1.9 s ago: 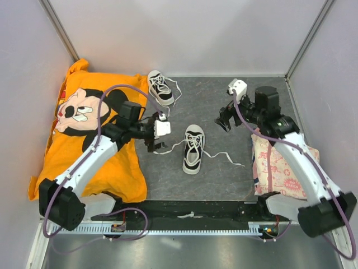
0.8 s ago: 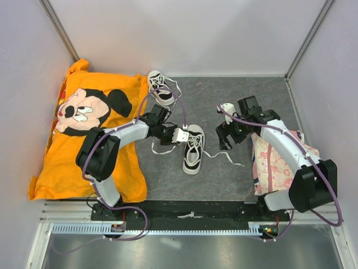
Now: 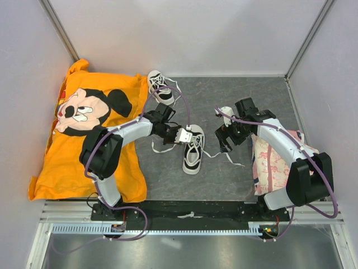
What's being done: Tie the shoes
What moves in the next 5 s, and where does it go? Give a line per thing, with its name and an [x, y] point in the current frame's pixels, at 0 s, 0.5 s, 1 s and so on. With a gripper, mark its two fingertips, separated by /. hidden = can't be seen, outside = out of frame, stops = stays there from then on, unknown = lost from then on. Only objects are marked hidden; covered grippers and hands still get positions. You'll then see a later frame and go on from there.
white shoelace: [196, 149] [196, 148] [197, 148] [197, 148] [194, 142] [190, 143] [190, 145] stops
robot's left gripper: [182, 144]/[182, 144] [184, 139]/[184, 139] [189, 137]/[189, 137] stops
robot's right gripper: [221, 151]/[232, 141] [224, 153]/[234, 145] [225, 155]/[233, 150] [228, 154]/[229, 154] [219, 117]/[219, 117] [178, 120]/[183, 115] [195, 124]/[200, 119] [191, 133]/[194, 130] [192, 137]/[195, 134] [193, 139]/[194, 138] [192, 141]/[196, 135]

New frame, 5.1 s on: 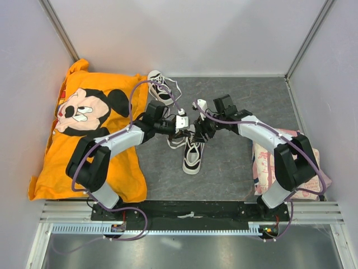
robot's left gripper: [191, 135]/[191, 135] [192, 136]/[192, 136] [190, 134]/[190, 135] [188, 134]/[188, 137] [189, 134]/[189, 134] [189, 135]/[189, 135] [174, 121]/[175, 127] [180, 130]/[181, 136] [180, 137]/[180, 144] [176, 137]/[176, 137] [163, 134]/[163, 134]
robot's right gripper: [192, 141]/[196, 134] [191, 138]/[194, 132] [191, 136]/[191, 136] [192, 136]/[192, 136] [191, 140]/[193, 134] [190, 133]/[190, 133] stops

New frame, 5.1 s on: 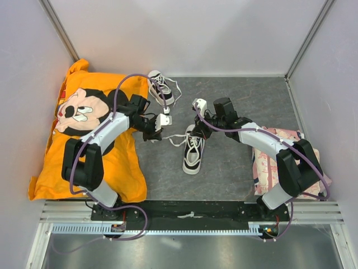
white shoelace: [188, 144] [190, 148] [193, 148] stops
robot's left gripper: [162, 139]/[162, 139] [176, 162]/[176, 162] [207, 153]/[207, 153] [217, 146]/[217, 146] [196, 152]/[196, 161] [163, 137]/[166, 143] [162, 138]/[165, 145] [163, 141]/[166, 147] [168, 141]/[170, 149] stops
robot's right gripper: [191, 134]/[191, 134] [190, 133]/[190, 133] [189, 134]/[189, 134] [188, 134]/[188, 134] [188, 135]/[188, 135] [180, 142]/[180, 142] [177, 145]/[179, 142] [185, 137]/[191, 125] [202, 152]/[205, 144] [203, 155]/[204, 148] [202, 152]/[203, 146]

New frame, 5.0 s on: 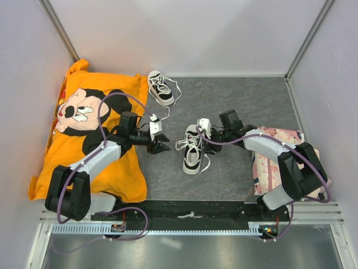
robot's left gripper: [170, 141]/[171, 149] [170, 141]/[171, 147] [176, 140]/[178, 149] [187, 139]/[190, 148] [190, 138]/[193, 147] [193, 140]/[195, 144] [194, 143]/[194, 143] [194, 142]/[194, 142] [194, 143]/[194, 143] [195, 143]/[195, 143] [193, 141]/[194, 145]
robot's right gripper: [202, 152]/[203, 146] [201, 150]/[201, 150] [199, 148]/[199, 148] [196, 146]/[196, 146] [194, 143]/[194, 143] [192, 141]/[192, 141] [191, 145]/[194, 141] [194, 141]/[196, 134] [196, 143]/[195, 136] [194, 144]/[193, 140] [192, 141]/[192, 141]

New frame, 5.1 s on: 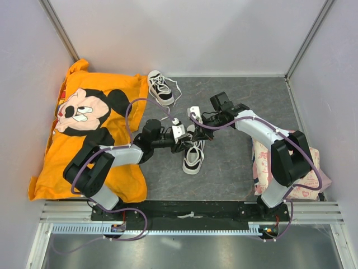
robot's right gripper: [192, 140]/[192, 140] [191, 142]/[191, 142] [191, 141]/[191, 141] [190, 139]/[190, 139] [190, 139]/[190, 139] [192, 143]/[193, 140] [193, 135]/[195, 132] [191, 136]/[193, 133] [193, 137]/[193, 137] stops

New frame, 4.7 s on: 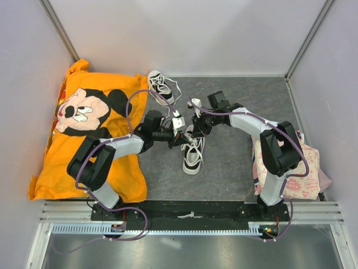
robot's right gripper: [192, 137]/[192, 135] [193, 139]/[193, 139] [193, 135]/[193, 135] [193, 136]/[193, 136] [193, 135]/[193, 135] [192, 136]/[192, 136] [193, 136]/[193, 136] [193, 136]/[193, 136] [192, 138]/[193, 136] [197, 131]/[198, 131] [194, 134]/[196, 133]

